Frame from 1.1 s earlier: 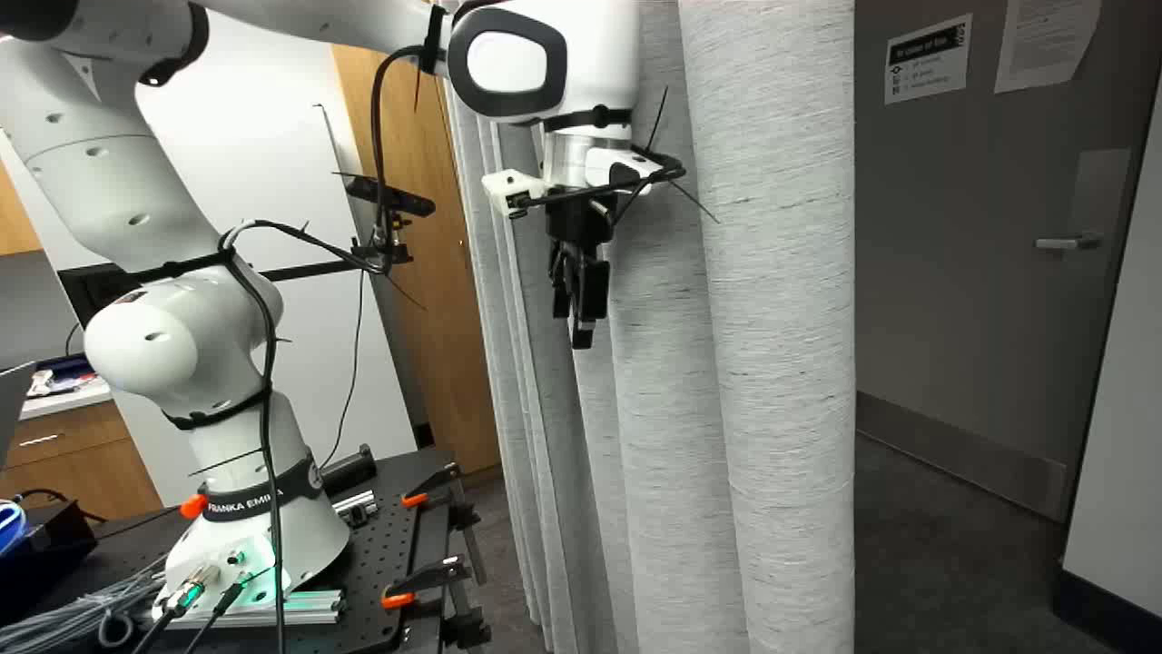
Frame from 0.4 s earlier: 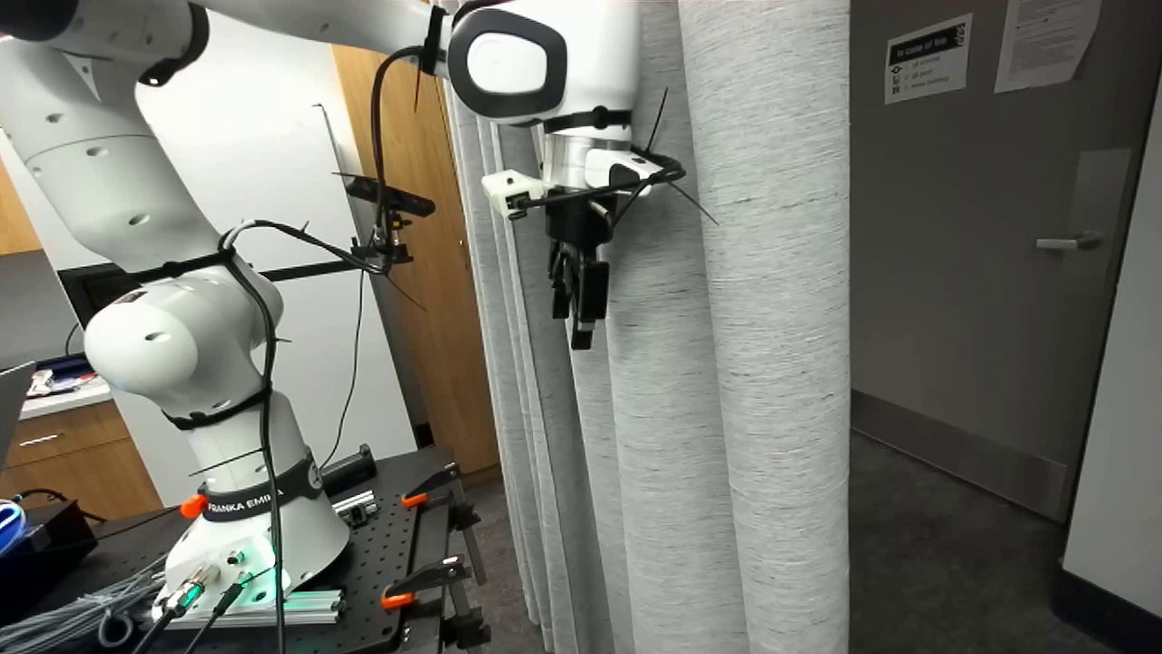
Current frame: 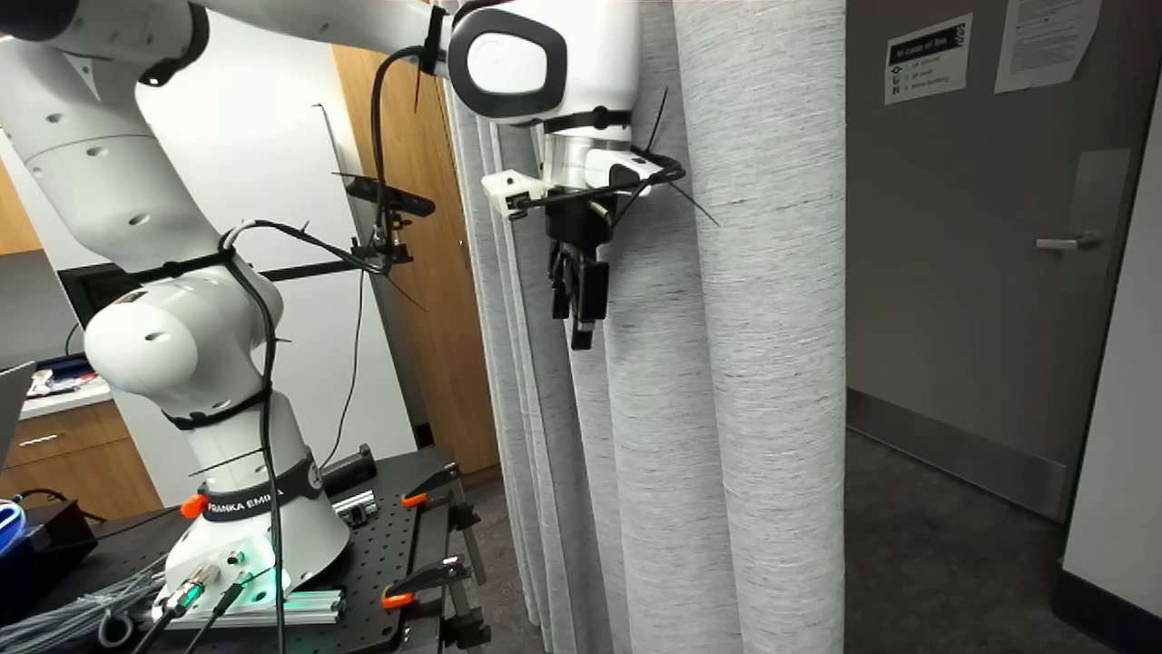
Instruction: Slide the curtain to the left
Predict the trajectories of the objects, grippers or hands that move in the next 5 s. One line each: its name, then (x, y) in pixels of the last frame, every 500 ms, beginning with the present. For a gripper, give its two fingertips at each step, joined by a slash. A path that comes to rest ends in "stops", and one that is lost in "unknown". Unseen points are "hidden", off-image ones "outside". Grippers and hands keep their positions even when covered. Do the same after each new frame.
gripper: (580, 349)/(561, 321) (580, 349)/(561, 321) (598, 336)/(576, 312) (632, 261)/(607, 253) (694, 134)/(662, 153) outside/(711, 30) outside outside/(728, 37) outside outside (732, 14)/(731, 14)

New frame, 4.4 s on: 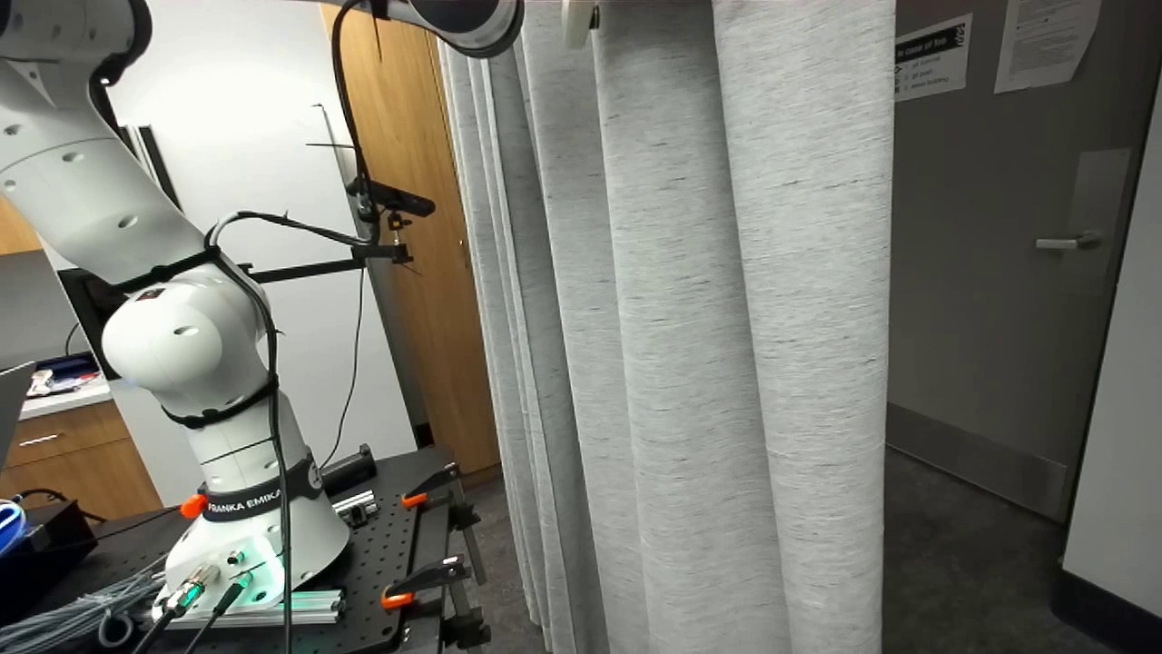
light grey curtain: (685, 316) (658, 318) (632, 320) (620, 320) (611, 321) (602, 322) (593, 323) (585, 323) stops
gripper: outside (745, 4)/(744, 5) (681, 34)/(681, 35) (647, 41)/(647, 42) (622, 49)/(622, 50) (607, 52)/(607, 53) (594, 59)/(594, 60) (577, 61)/(577, 62) (564, 63)/(564, 64) stops

